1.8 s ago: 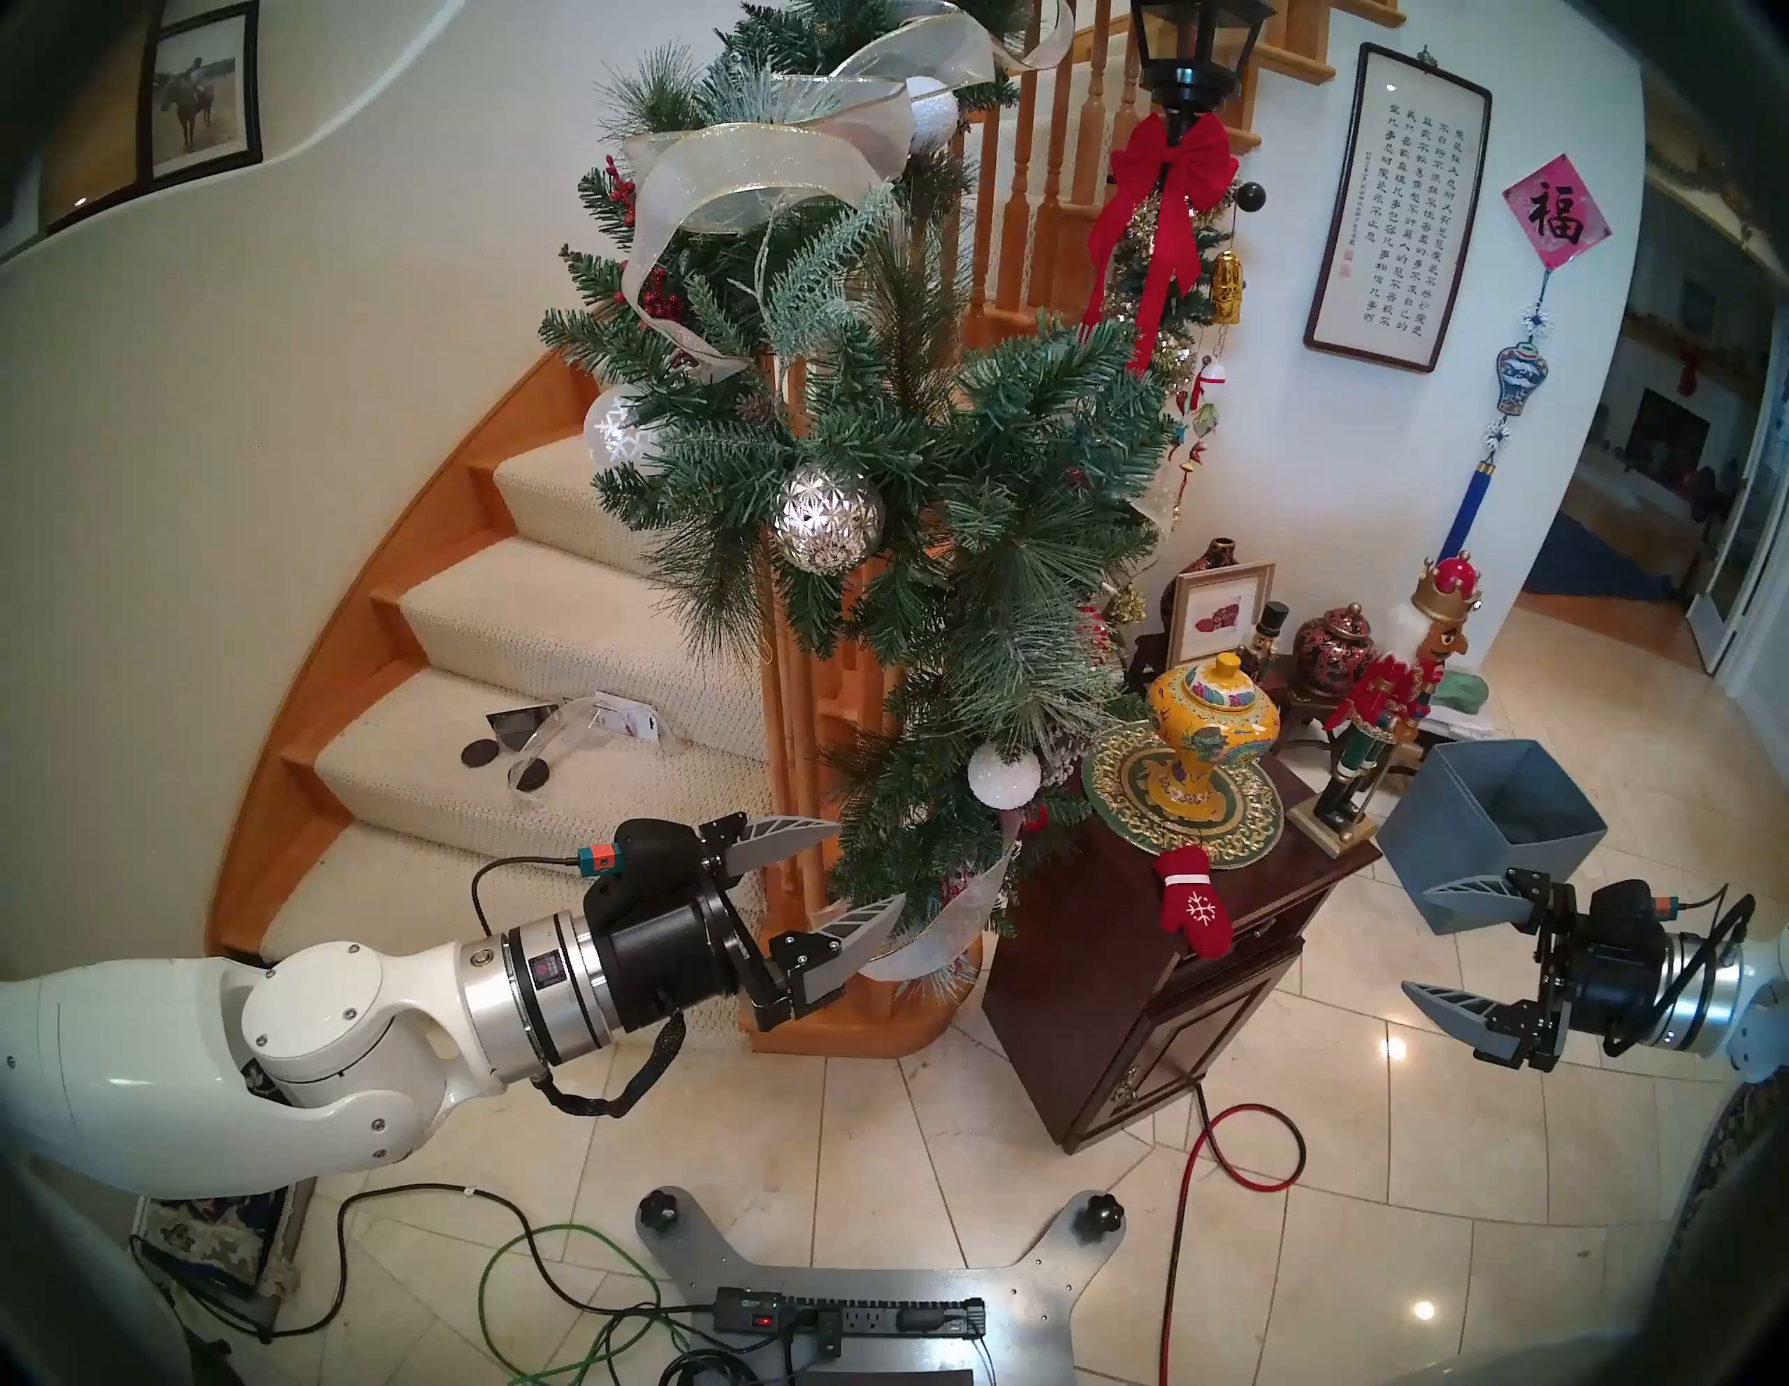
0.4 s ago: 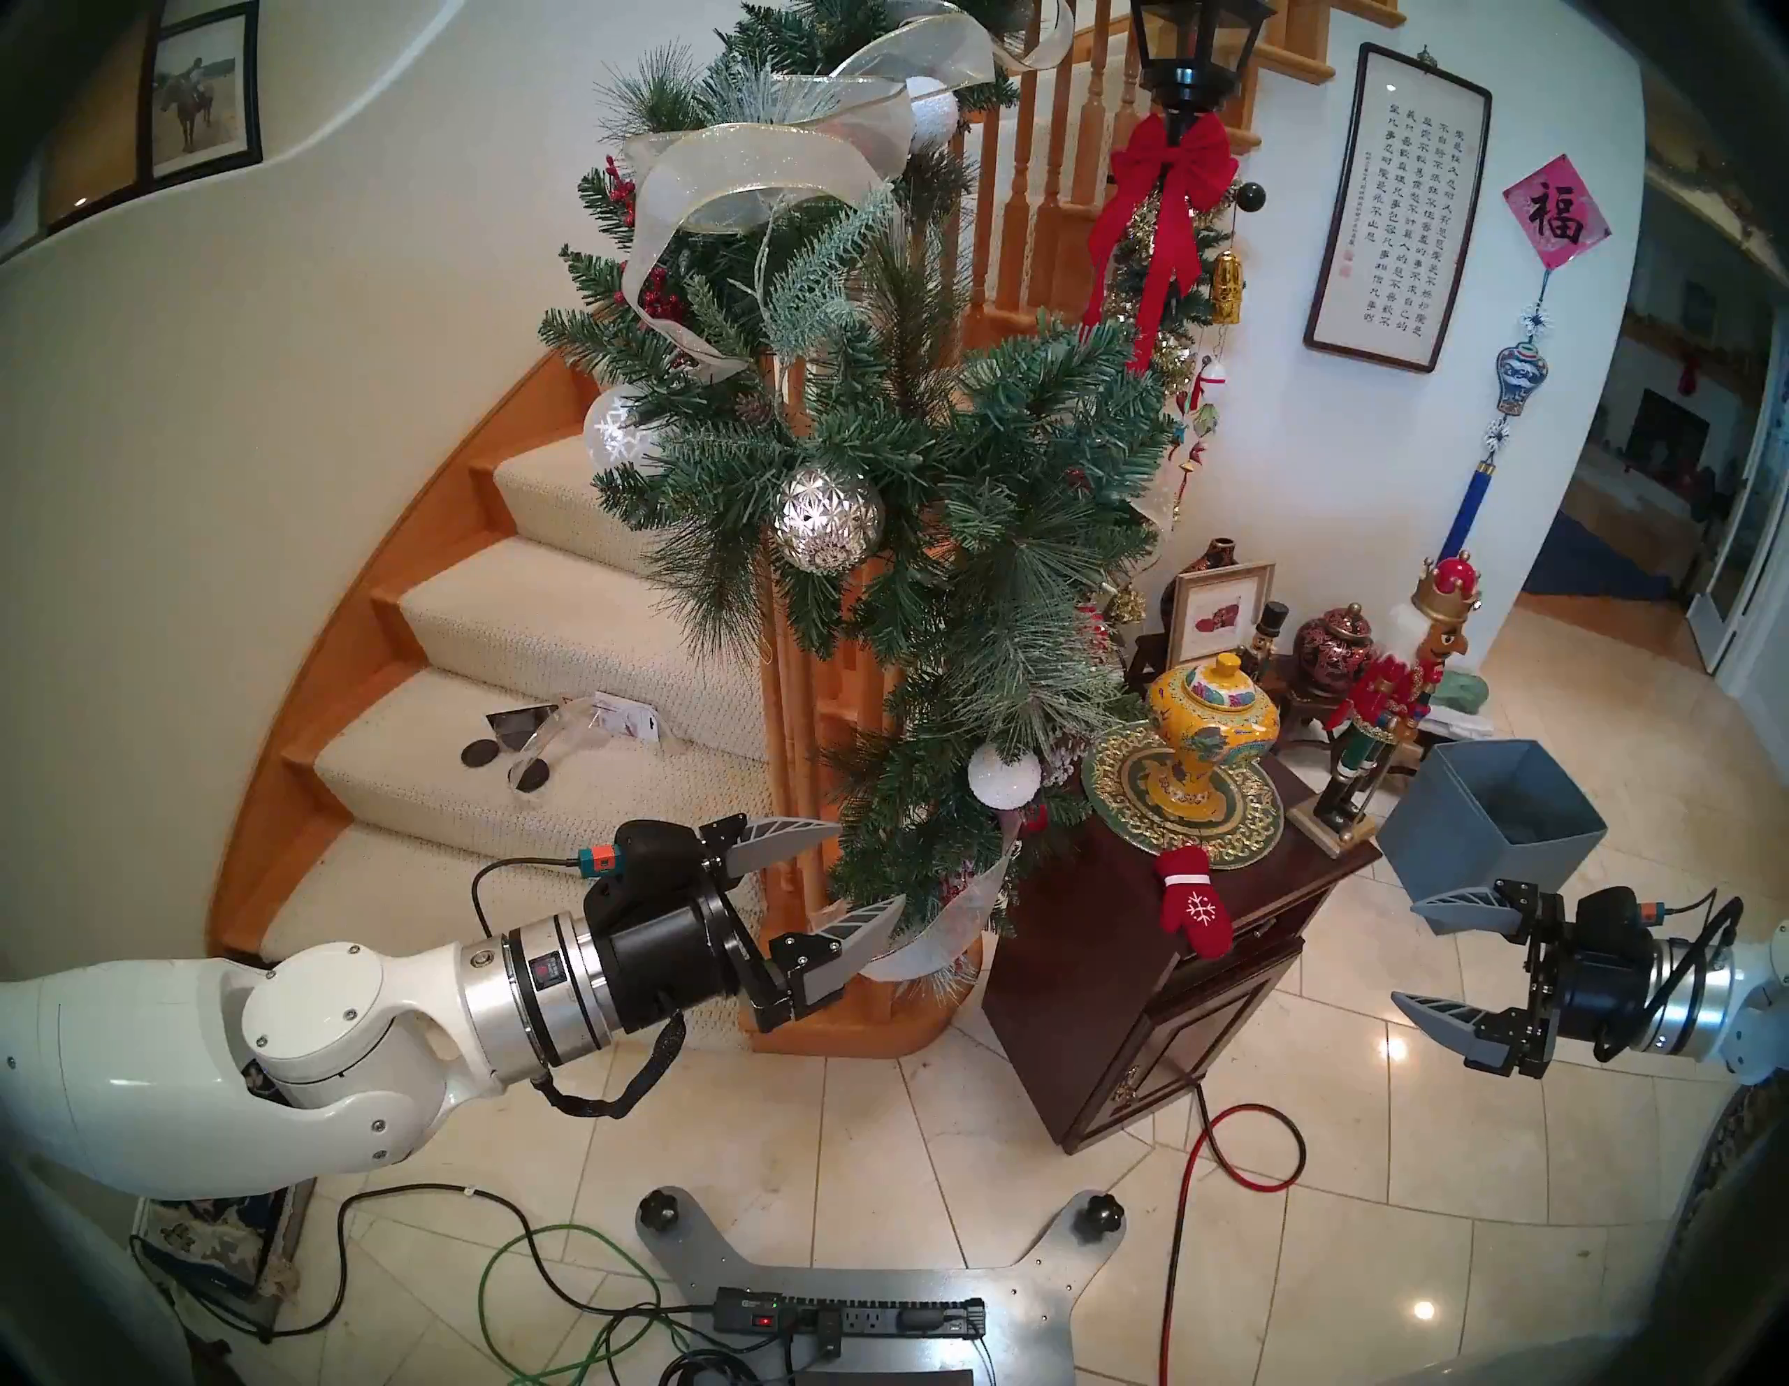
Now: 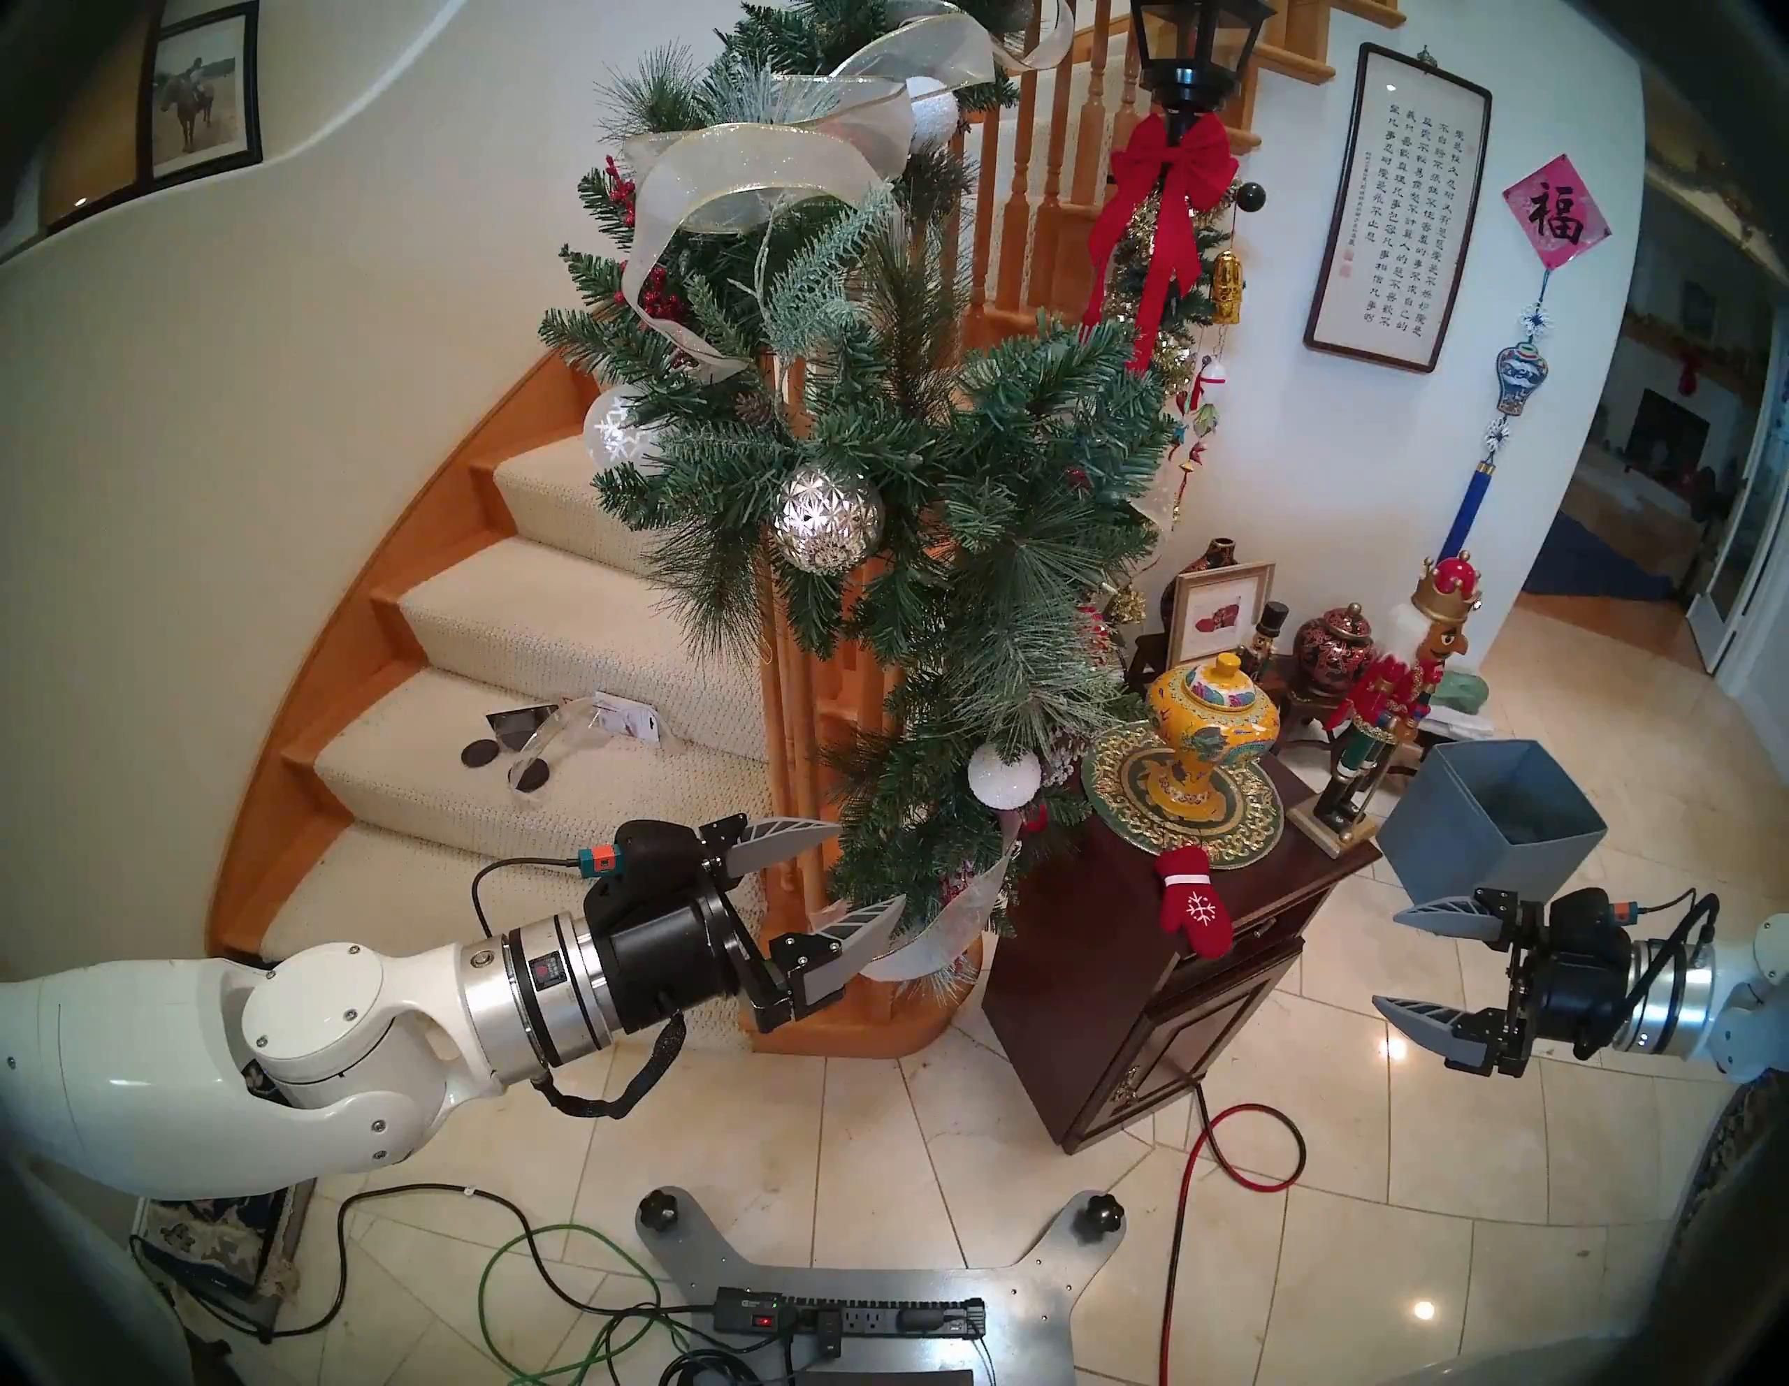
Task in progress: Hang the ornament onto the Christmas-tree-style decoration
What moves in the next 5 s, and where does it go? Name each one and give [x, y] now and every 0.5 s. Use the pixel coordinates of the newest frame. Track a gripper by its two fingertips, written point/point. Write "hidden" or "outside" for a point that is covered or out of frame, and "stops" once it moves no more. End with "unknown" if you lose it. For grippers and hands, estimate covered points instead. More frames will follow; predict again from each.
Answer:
robot's right gripper: [1452, 933]/[1438, 1012] [1423, 925]/[1405, 999] [1395, 918]/[1376, 992] [1399, 911]/[1378, 979] [1373, 920]/[1354, 984] [1348, 919]/[1326, 979] [1328, 916]/[1303, 975] [1312, 918]/[1284, 976] stops

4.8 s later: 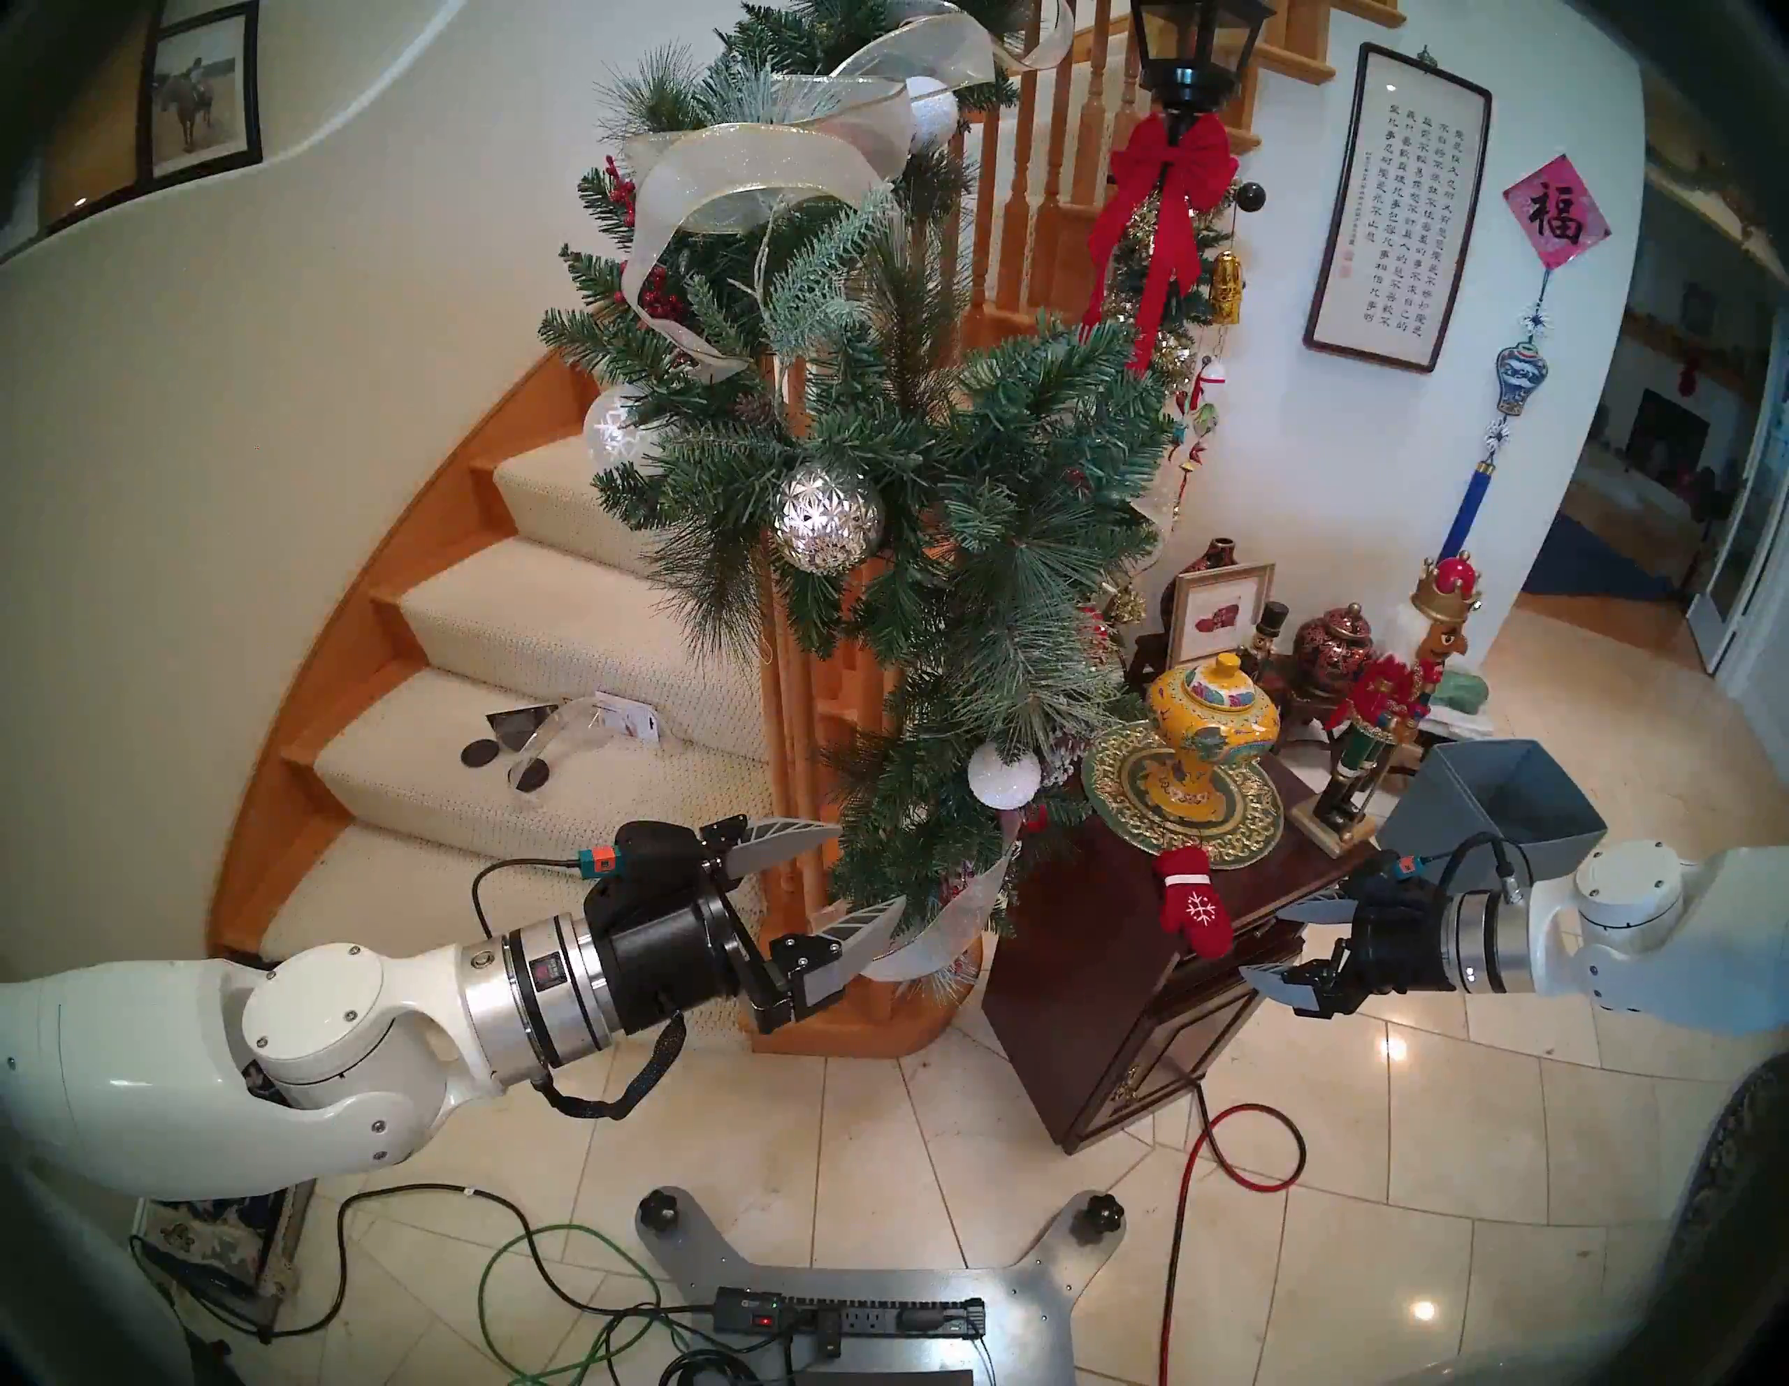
robot's right gripper: [1318, 919]/[1284, 972] [1304, 920]/[1270, 972] [1306, 914]/[1269, 965] [1306, 909]/[1268, 957] [1306, 906]/[1266, 953] [1308, 904]/[1267, 951] [1305, 904]/[1265, 952] [1292, 899]/[1252, 949] [1289, 896]/[1250, 946] [1274, 889]/[1235, 939] [1259, 875]/[1219, 921]

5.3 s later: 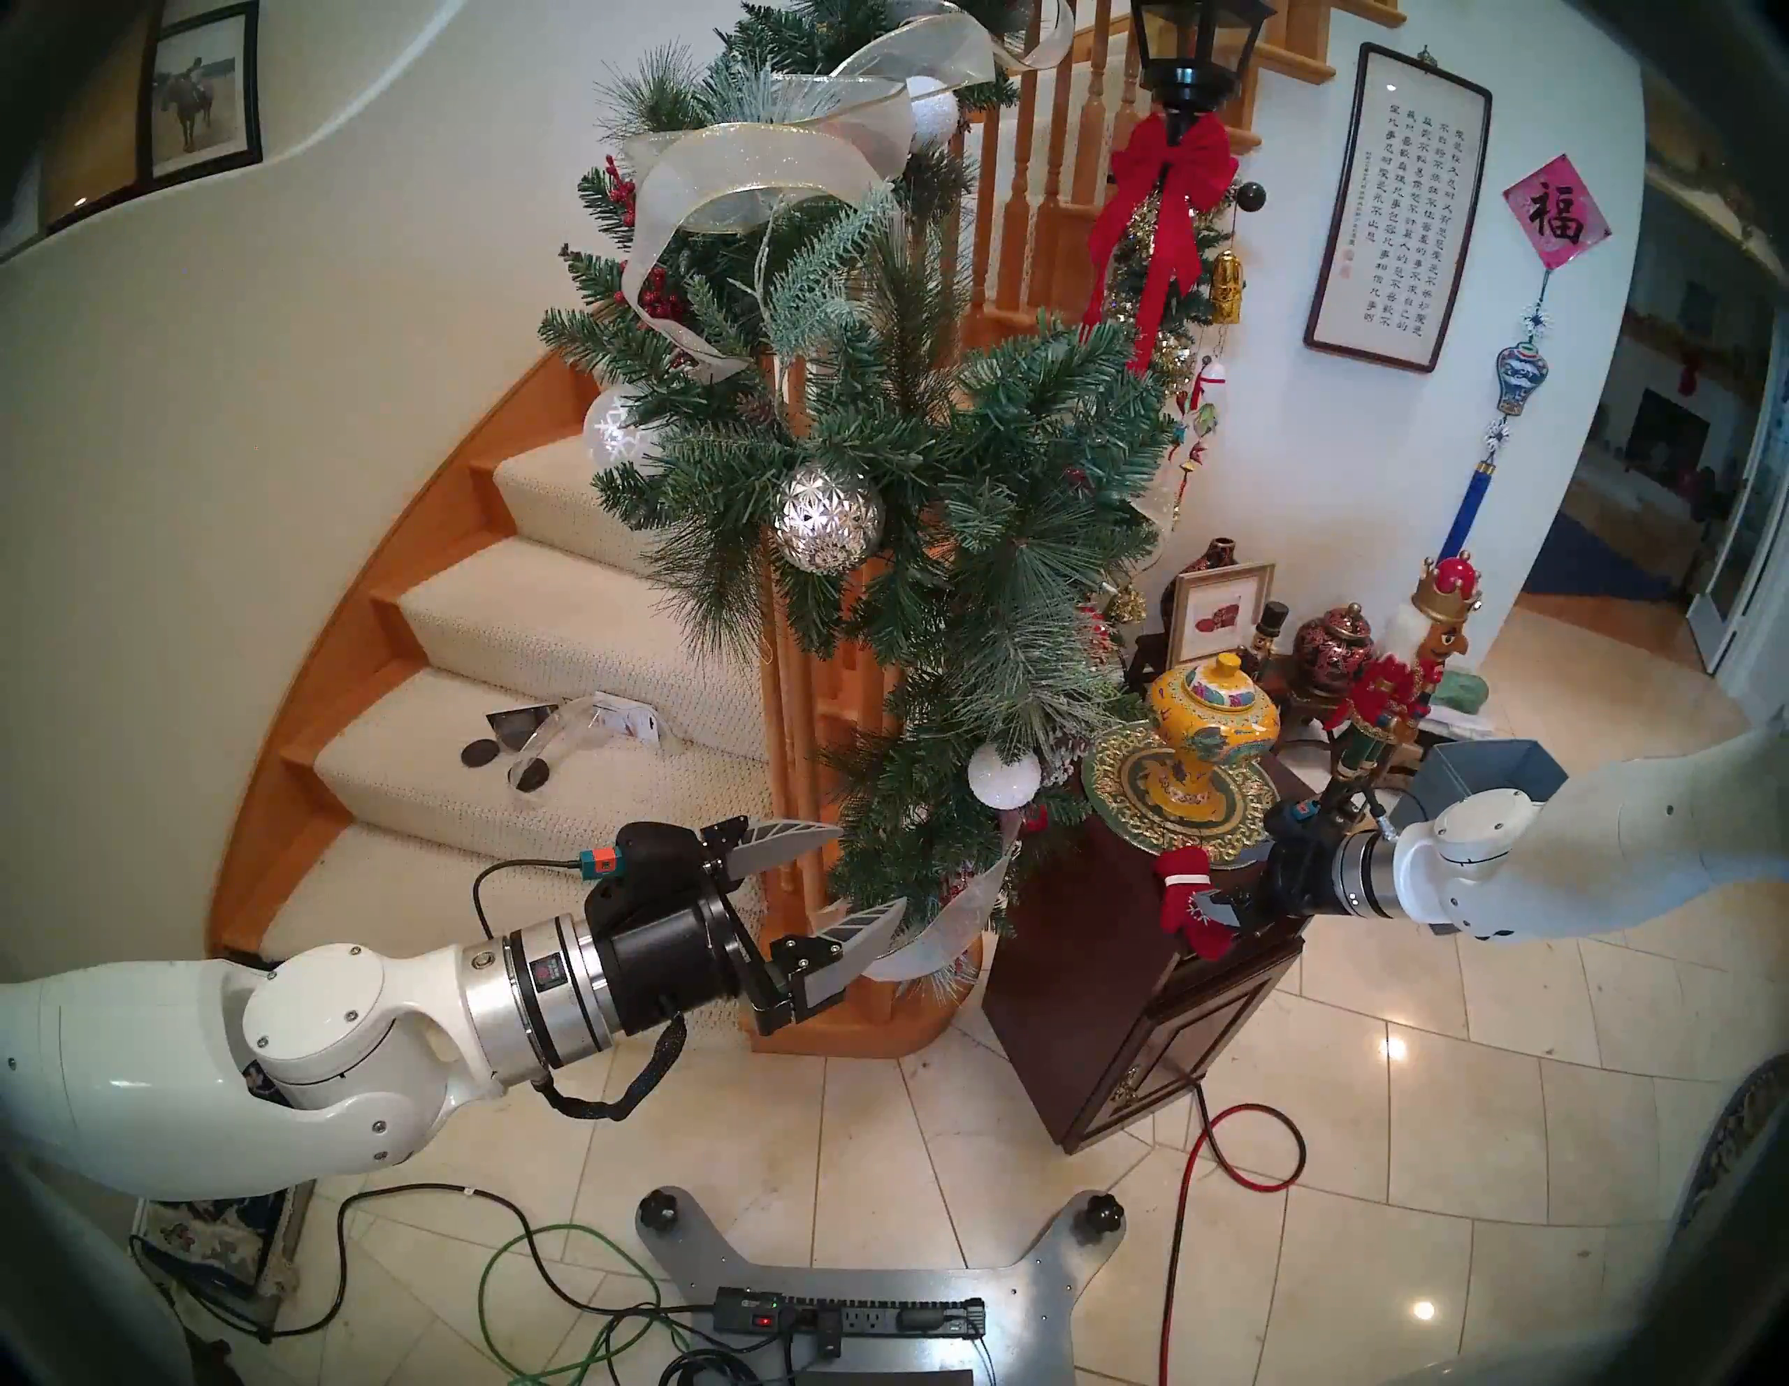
robot's right gripper: [1266, 859]/[1222, 899] [1281, 888]/[1243, 925] [1301, 906]/[1263, 945] [1298, 884]/[1259, 922] [1288, 892]/[1250, 929] [1281, 894]/[1245, 931] [1271, 899]/[1234, 935] [1268, 897]/[1230, 932] [1259, 901]/[1221, 935] [1252, 905]/[1221, 933] [1238, 925]/[1237, 926]

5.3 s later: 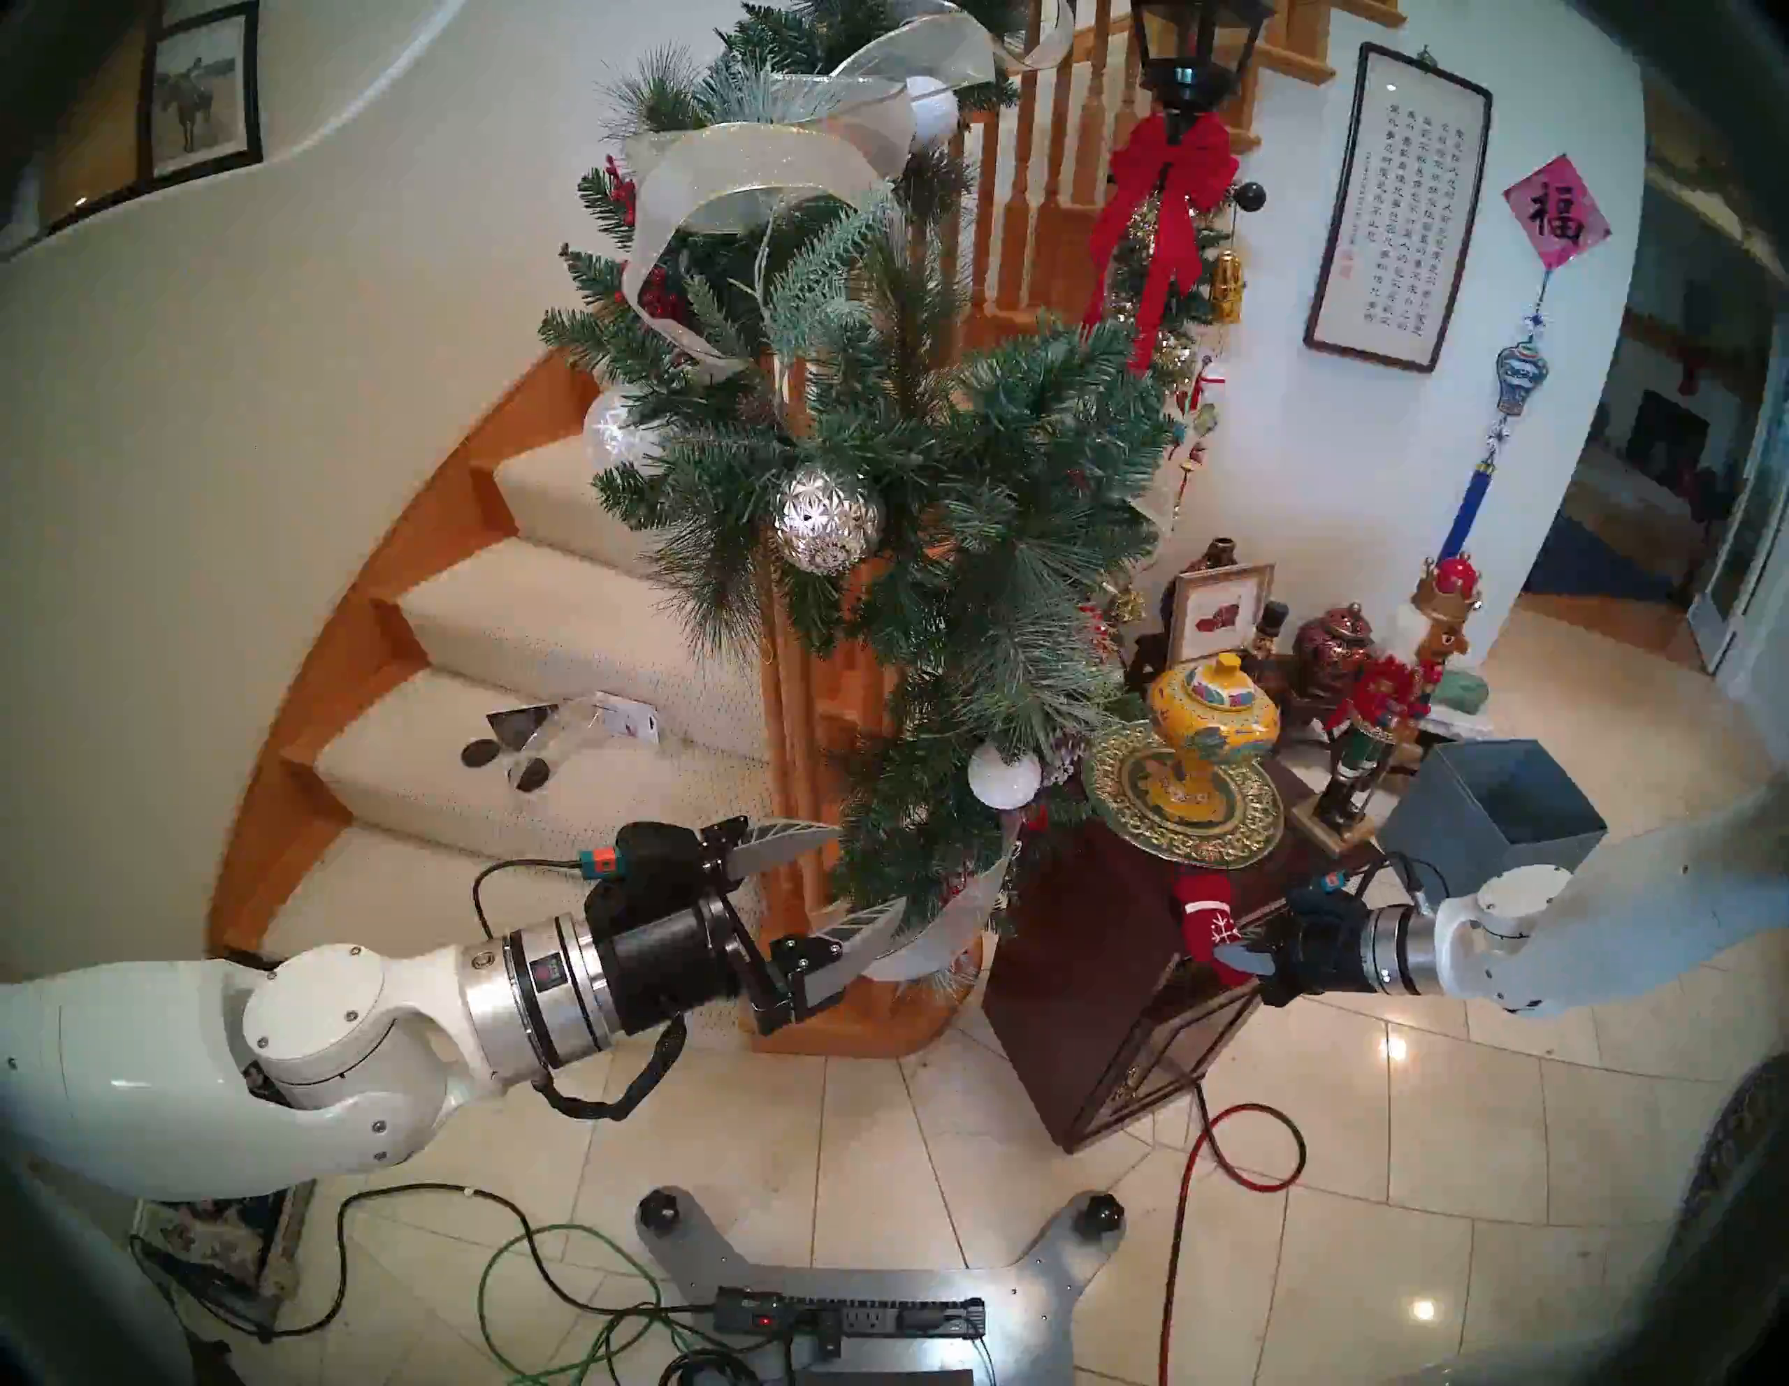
red mitten ornament: [1210, 928] [1235, 923] [1258, 920] [1269, 935] [1253, 929] [1242, 922] [1249, 906] [1255, 890] [1262, 872] [1271, 846] [1275, 808]
robot's right gripper: [1248, 948]/[1247, 949] [1276, 945]/[1275, 946] [1304, 948]/[1303, 949] [1318, 972]/[1317, 973] [1301, 966]/[1301, 968] [1294, 960]/[1294, 962] [1297, 963]/[1297, 965] [1304, 928]/[1303, 931] [1328, 912]/[1328, 915] [1341, 893]/[1340, 895] [1339, 852]/[1339, 855]

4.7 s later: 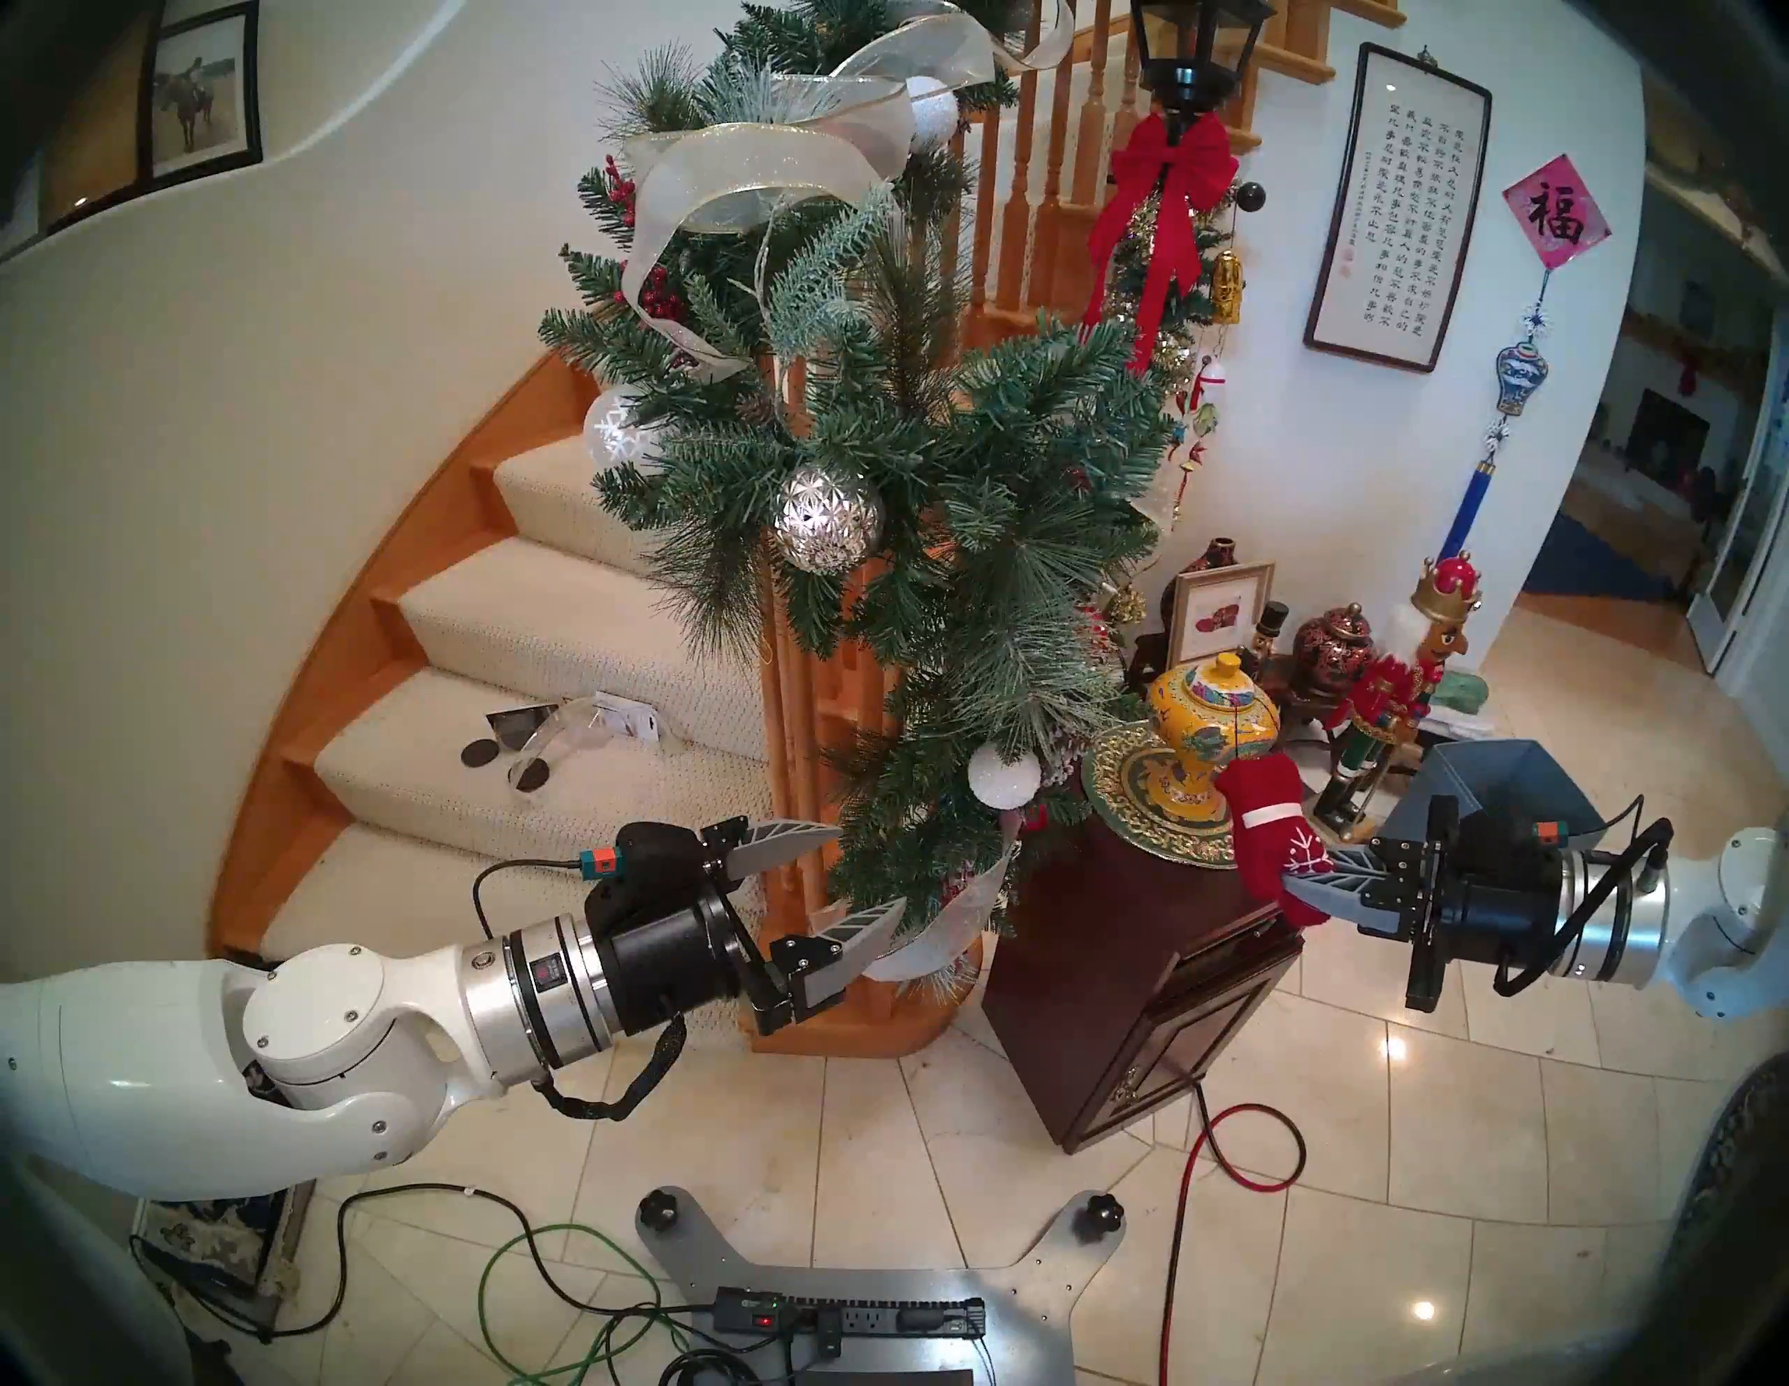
red mitten ornament: [1275, 835] [1276, 793] [1286, 766] [1304, 747] [1322, 709] [1336, 666] [1318, 638] [1291, 618] [1258, 589] [1222, 559] [1210, 538]
robot's right gripper: [1341, 880]/[1340, 883] [1339, 839]/[1338, 842] [1350, 818]/[1349, 820] [1372, 807]/[1371, 810] [1395, 769]/[1395, 772] [1419, 723]/[1419, 726] [1391, 697]/[1390, 700] [1362, 686]/[1362, 689] [1329, 649]/[1329, 652] [1292, 613]/[1291, 616] [1277, 594]/[1277, 597]

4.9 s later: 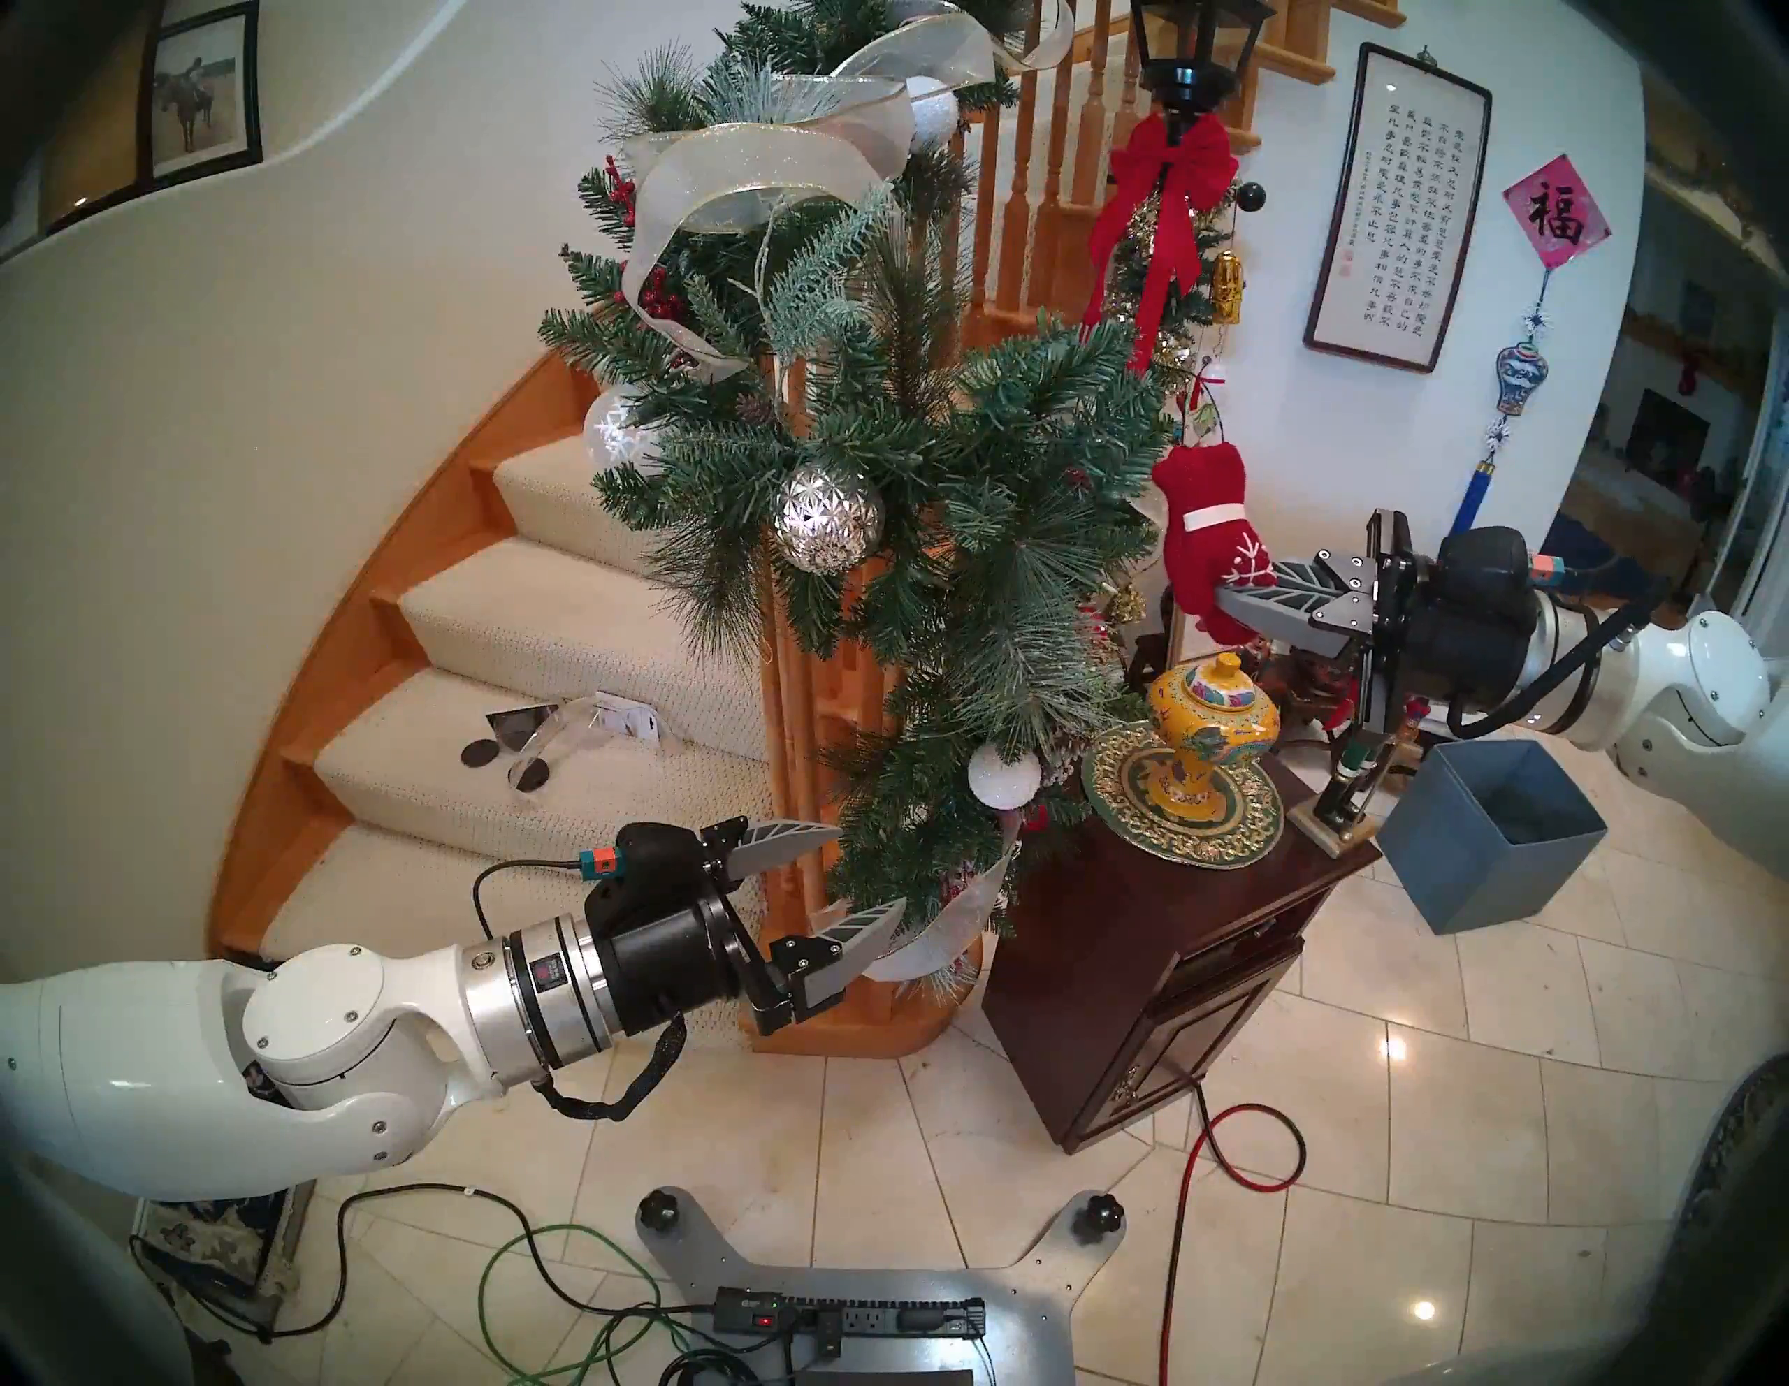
red mitten ornament: [1210, 539] [1206, 533] [1196, 529] [1182, 534] [1171, 541] [1175, 527] [1175, 517] [1159, 515] [1143, 519] [1145, 538] [1151, 551]
robot's right gripper: [1279, 596]/[1279, 599] [1274, 587]/[1273, 590] [1265, 582]/[1264, 584] [1250, 581]/[1249, 583] [1237, 593]/[1237, 596] [1241, 576]/[1240, 579] [1241, 569]/[1241, 572] [1225, 564]/[1224, 566] [1206, 559]/[1206, 561] [1207, 584]/[1207, 587] [1216, 589]/[1215, 592]

